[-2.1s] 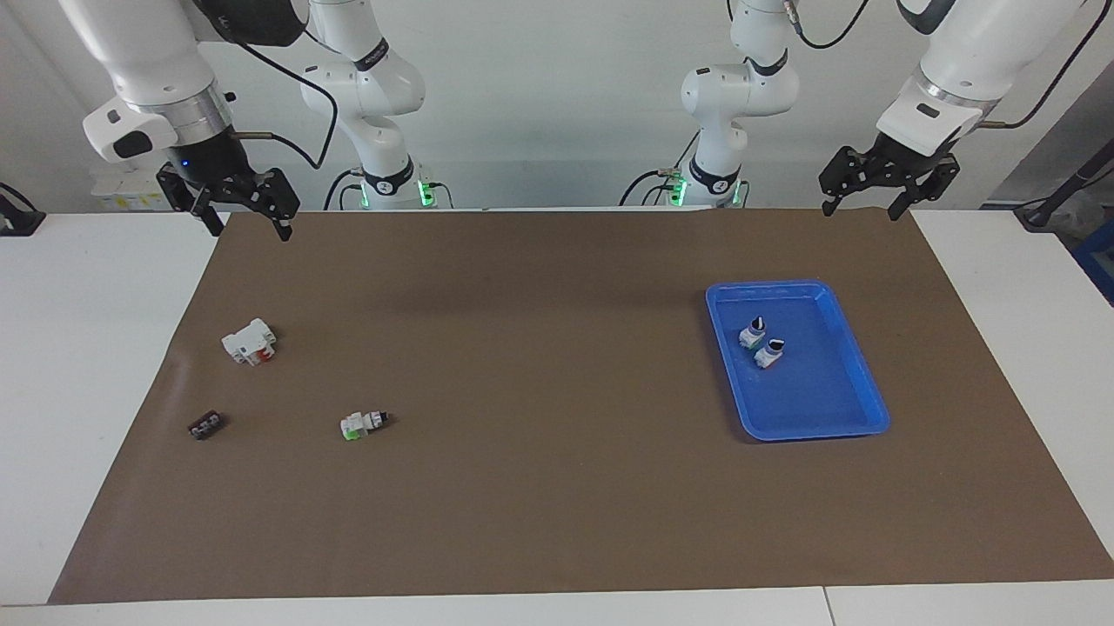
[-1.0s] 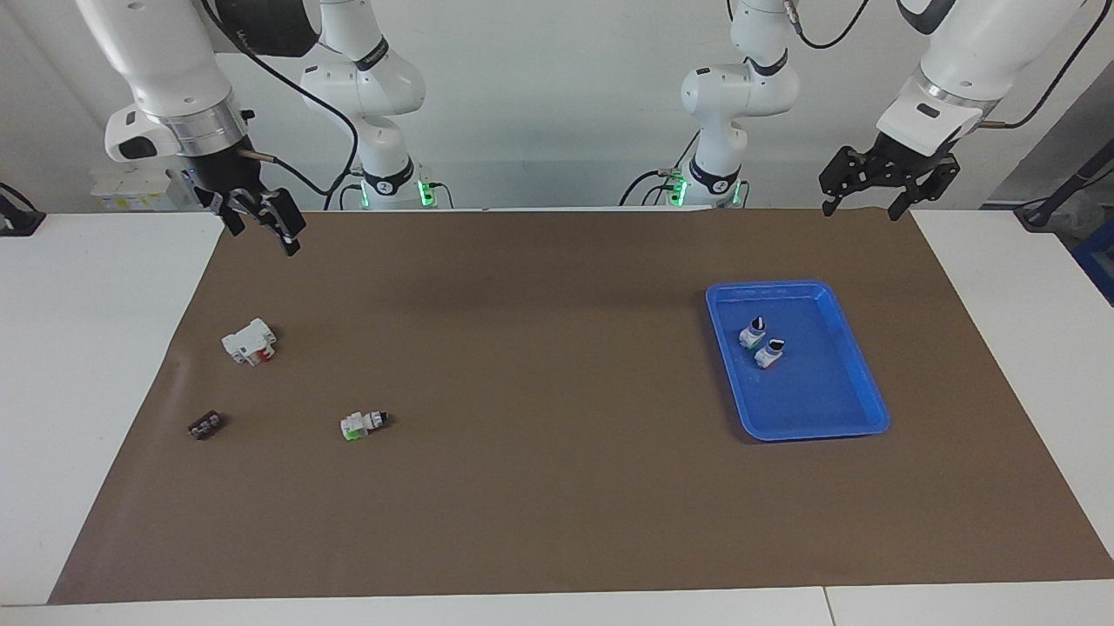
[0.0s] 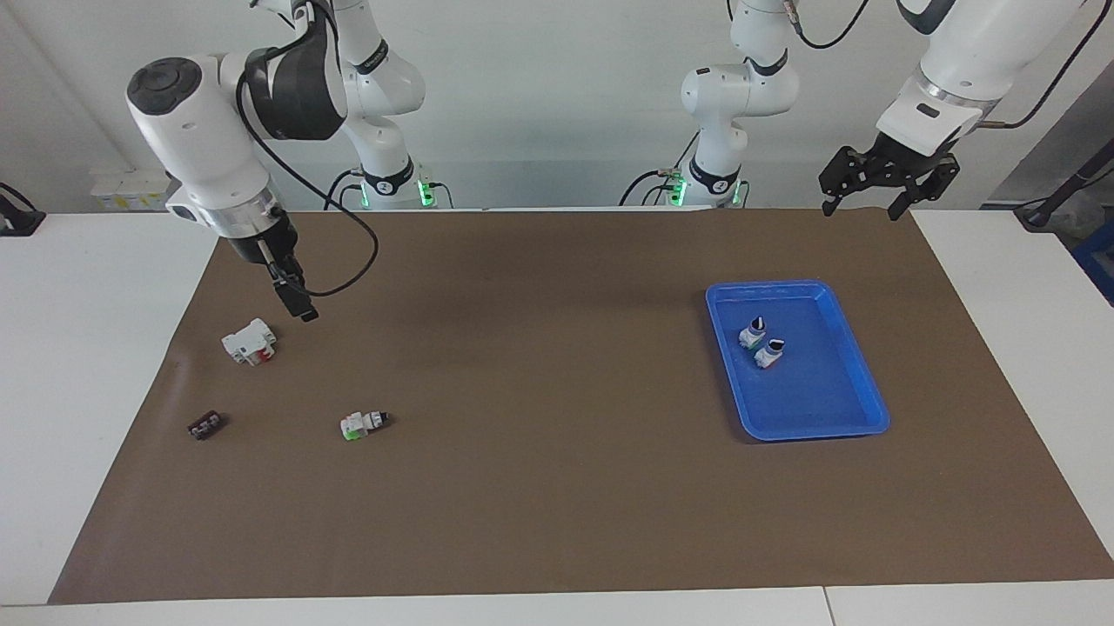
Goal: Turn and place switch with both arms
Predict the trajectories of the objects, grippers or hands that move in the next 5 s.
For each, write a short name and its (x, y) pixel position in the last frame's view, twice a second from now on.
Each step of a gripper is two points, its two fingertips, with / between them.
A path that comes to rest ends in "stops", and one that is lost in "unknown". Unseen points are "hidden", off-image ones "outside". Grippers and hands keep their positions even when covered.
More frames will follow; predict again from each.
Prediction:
white switch with green end and black knob: (364, 424) (364, 424) (364, 424) (364, 424) (364, 424) (364, 419) (378, 379) (462, 290) (588, 217) (609, 203) (622, 191)
robot's left gripper: (830, 214)/(892, 218) (830, 214)/(892, 218) (830, 214)/(892, 218) (830, 214)/(892, 218) (830, 214)/(892, 218) (830, 214)/(892, 218) (830, 214)/(892, 218) (830, 214)/(892, 218) (822, 208)/(884, 213) (786, 204)/(847, 216) (723, 188)/(763, 207)
robot's right gripper: (297, 277)/(311, 318) (324, 308)/(334, 351) (334, 376)/(338, 419) (347, 393)/(350, 436) (356, 405)/(360, 446) (360, 420)/(362, 436) (376, 382)/(378, 399) (474, 272)/(478, 289) (588, 221)/(594, 237) (616, 203)/(621, 220) (628, 193)/(635, 209)

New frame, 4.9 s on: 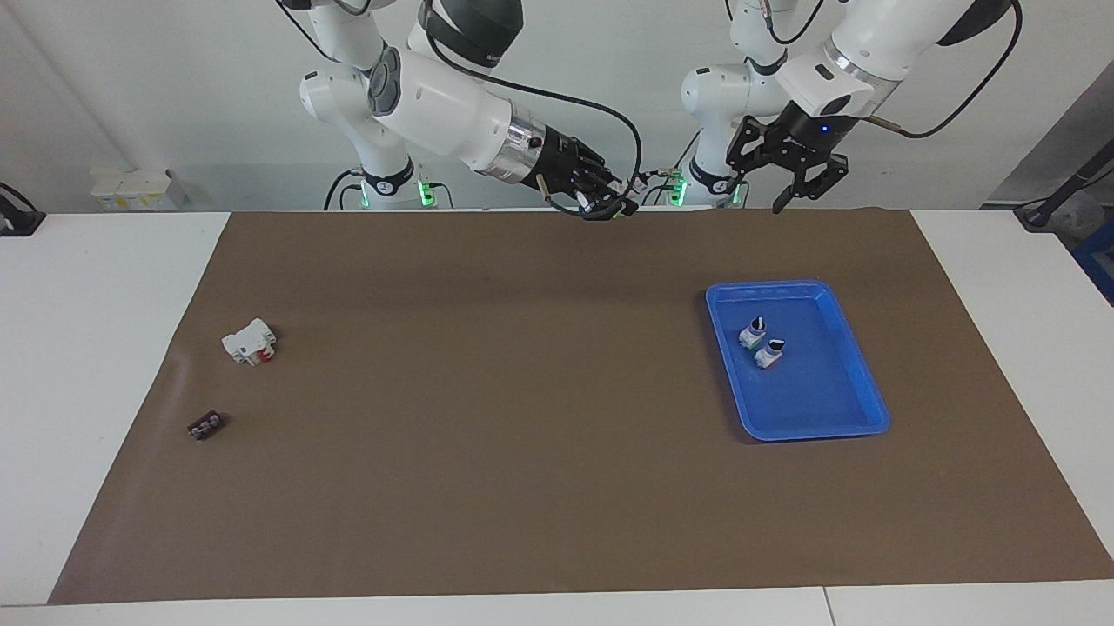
robot's left gripper: (730, 191)/(773, 209) (695, 167)/(721, 186) (662, 146)/(689, 171) (638, 169)/(662, 190) (643, 159)/(660, 175) (646, 162)/(661, 177) (650, 168)/(665, 183) (649, 168)/(664, 182) (648, 168)/(661, 180) (649, 169)/(654, 175) (646, 165)/(651, 170)

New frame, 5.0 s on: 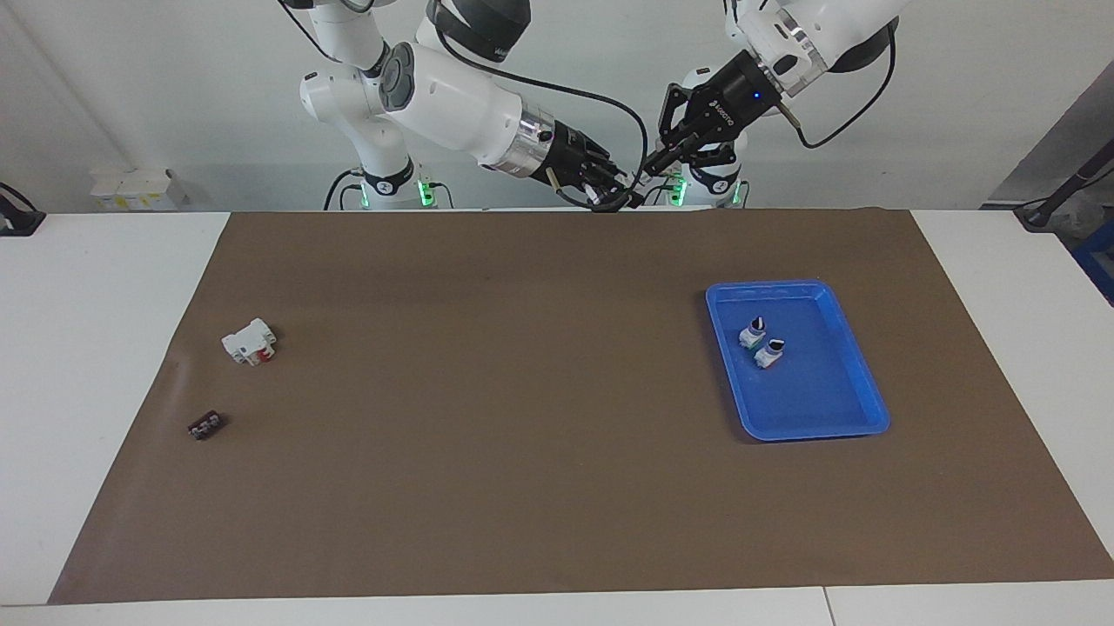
white switch with green end and black knob: (628, 184) (625, 181) (623, 181) (622, 182) (621, 183) (621, 183) (621, 183) (621, 183) (621, 185) (622, 188) (645, 205)
robot's right gripper: (631, 185)/(638, 201) (628, 179)/(636, 195) (628, 181)/(635, 197) (627, 182)/(634, 198) (628, 183)/(635, 198) (628, 183)/(635, 199) (628, 183)/(635, 200) (600, 169)/(619, 209) (533, 167)/(559, 195) (408, 232)/(458, 241) (296, 245)/(359, 252)

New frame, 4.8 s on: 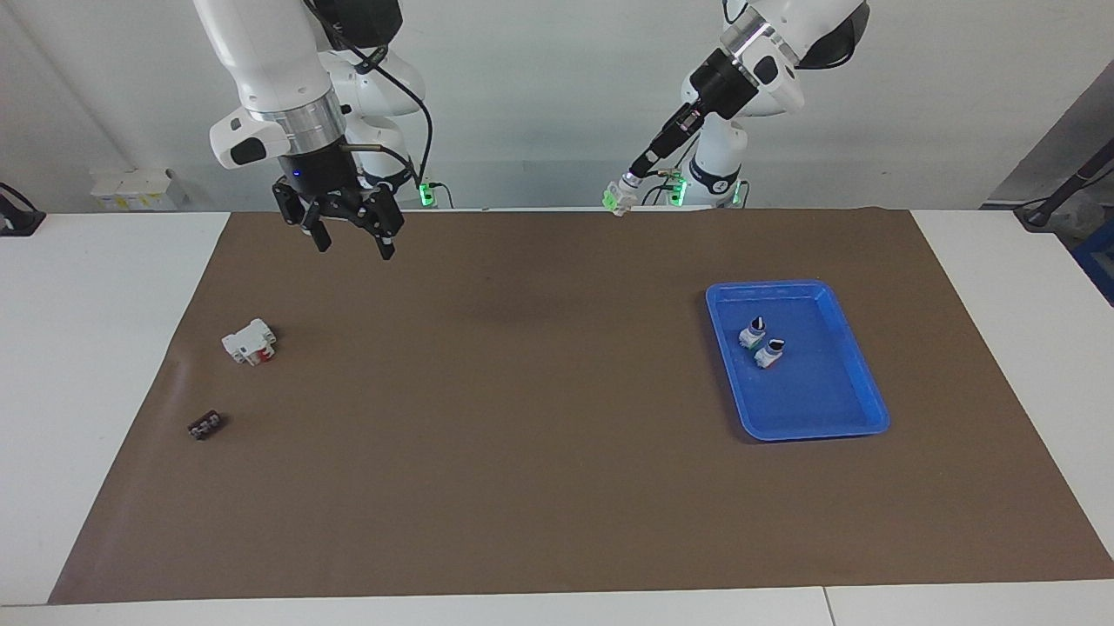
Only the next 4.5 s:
white switch with green end and black knob: (623, 191) (675, 223) (743, 254) (786, 278) (784, 313) (780, 323) stops
robot's left gripper: (638, 171)/(639, 169) (687, 205)/(691, 205) (752, 237)/(757, 238) (801, 267)/(807, 268) (796, 305)/(801, 307) (788, 314)/(801, 319) (781, 305)/(831, 323) (792, 265)/(848, 276) (821, 229)/(884, 242) (829, 207)/(894, 220)
robot's right gripper: (331, 248)/(390, 256) (250, 241)/(315, 248) (206, 235)/(272, 242) (223, 232)/(287, 239) (231, 231)/(295, 236) stops

